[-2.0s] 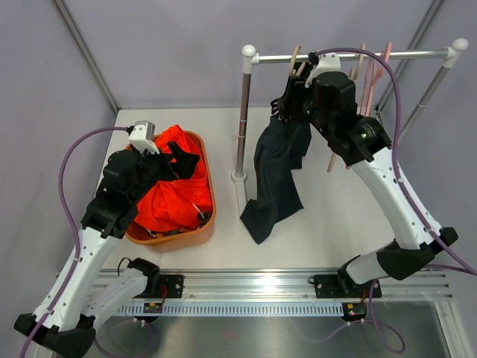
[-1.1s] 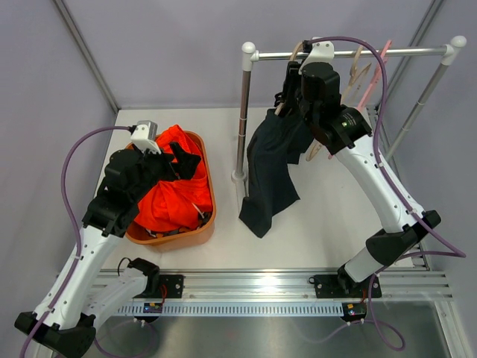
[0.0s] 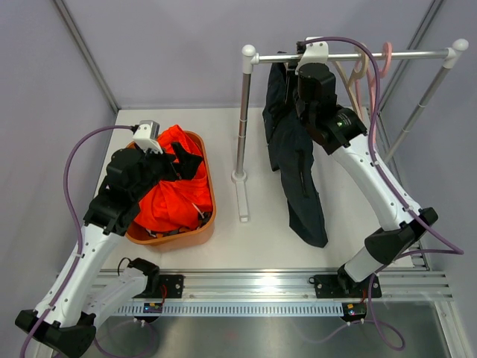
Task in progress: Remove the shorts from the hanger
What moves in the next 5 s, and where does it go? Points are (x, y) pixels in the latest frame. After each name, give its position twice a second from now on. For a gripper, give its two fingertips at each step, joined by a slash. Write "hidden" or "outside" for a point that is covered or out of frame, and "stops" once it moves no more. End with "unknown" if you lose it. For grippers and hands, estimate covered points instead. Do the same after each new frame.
dark shorts: (294, 149) (300, 147) (306, 146) (317, 180) (316, 214) (308, 215) (308, 214) (307, 214) (307, 211) (312, 214) (316, 215)
beige hanger: (298, 93) (310, 95) (322, 97) (325, 128) (310, 173) (303, 174) (302, 174) (302, 173) (303, 172) (308, 170) (311, 169)
robot's left gripper: (176, 156)/(201, 157) (176, 156)/(201, 157) (177, 156)/(202, 157) (185, 155)/(208, 159) (236, 154)/(259, 162) (254, 151)/(279, 155) (259, 152)/(278, 154) (266, 148)/(267, 148) (259, 136)/(260, 136) (267, 141)/(268, 141) (272, 144)/(273, 144)
robot's right gripper: (291, 83)/(300, 83) (293, 81)/(294, 81) (316, 76)/(317, 76) (321, 118)/(322, 118) (300, 163)/(301, 163) (294, 164)/(295, 164) (292, 163)/(293, 162) (292, 164)/(293, 163) (296, 165)/(297, 165) (302, 167)/(303, 167) (306, 167)/(307, 167)

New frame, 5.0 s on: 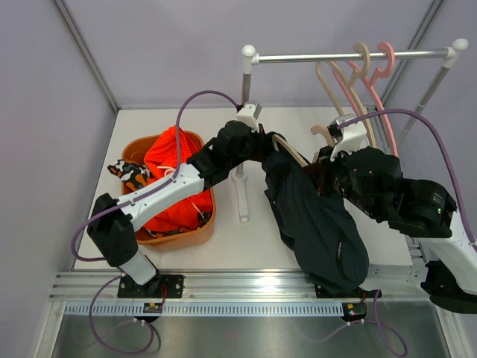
dark shorts: (316, 216) (320, 218) (312, 230) (303, 246) (274, 253) (188, 141) (135, 170) (164, 182) (160, 185) (160, 199) (160, 199)
beige hanger: (311, 169) (313, 166) (306, 160) (301, 153) (306, 148) (309, 159) (311, 166) (314, 171) (315, 172) (317, 172) (317, 144)
robot's left gripper: (272, 145)/(273, 145) (277, 153)/(278, 153) (281, 177)/(282, 177) (292, 264)/(292, 265) (269, 221)/(269, 222) (125, 77)/(125, 77) (145, 116)/(146, 117) (141, 89)/(141, 89) (156, 111)/(156, 110) (176, 174)/(188, 169) (167, 154)/(189, 149)
robot's right gripper: (306, 167)/(307, 167) (313, 160)/(314, 159) (310, 144)/(311, 144) (302, 129)/(303, 128) (306, 116)/(307, 116) (310, 129)/(311, 129) (308, 135)/(309, 135) (313, 139)/(314, 139) (313, 140)/(314, 140) (313, 143)/(314, 143) (316, 118)/(317, 118)

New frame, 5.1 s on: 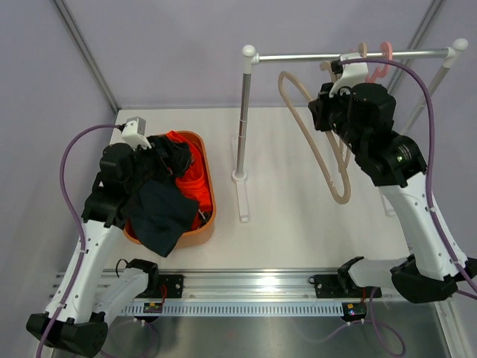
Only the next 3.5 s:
beige hanger: (317, 134) (309, 113) (303, 109) (305, 113) stops
robot's left gripper: (166, 156)/(190, 152) (166, 159)/(190, 157) (168, 162)/(192, 160) (169, 163)/(192, 162) stops
robot's right gripper: (312, 104)/(314, 104) (304, 74)/(305, 74) (297, 83)/(298, 83) (300, 88)/(302, 88) (296, 91)/(305, 91) (304, 102)/(334, 100) (325, 143)/(354, 141) (318, 153)/(346, 153)

